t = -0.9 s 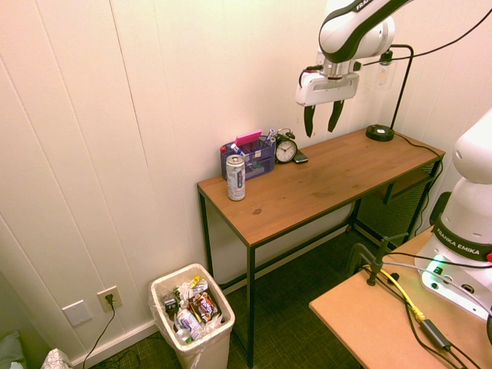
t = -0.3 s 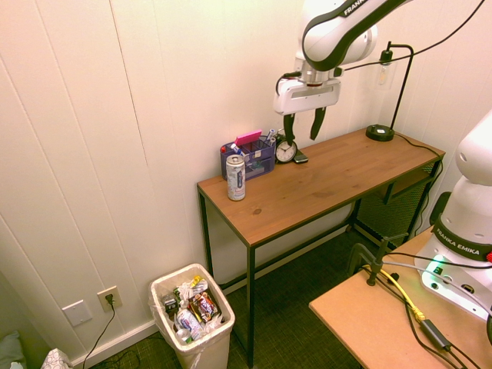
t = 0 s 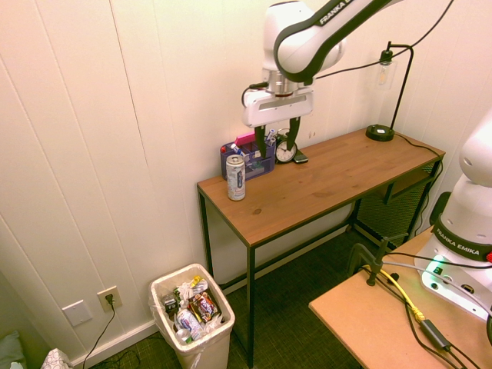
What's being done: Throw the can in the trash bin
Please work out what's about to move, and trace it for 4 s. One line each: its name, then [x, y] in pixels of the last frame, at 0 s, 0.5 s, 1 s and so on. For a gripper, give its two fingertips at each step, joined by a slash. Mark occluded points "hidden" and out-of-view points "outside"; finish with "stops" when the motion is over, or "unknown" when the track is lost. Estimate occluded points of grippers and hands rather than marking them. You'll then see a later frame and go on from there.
silver drink can: [236, 178] [236, 178] [236, 178] [236, 178] [231, 178] [213, 175] [196, 190] [188, 216] [184, 221]
robot gripper: [264, 157]/[289, 150] [229, 164]/[255, 156] [225, 170]/[251, 163] [227, 171]/[249, 164] [224, 171]/[241, 166] [206, 168]/[222, 164] [189, 184]/[204, 180] [179, 211]/[194, 205] [175, 214]/[191, 209]

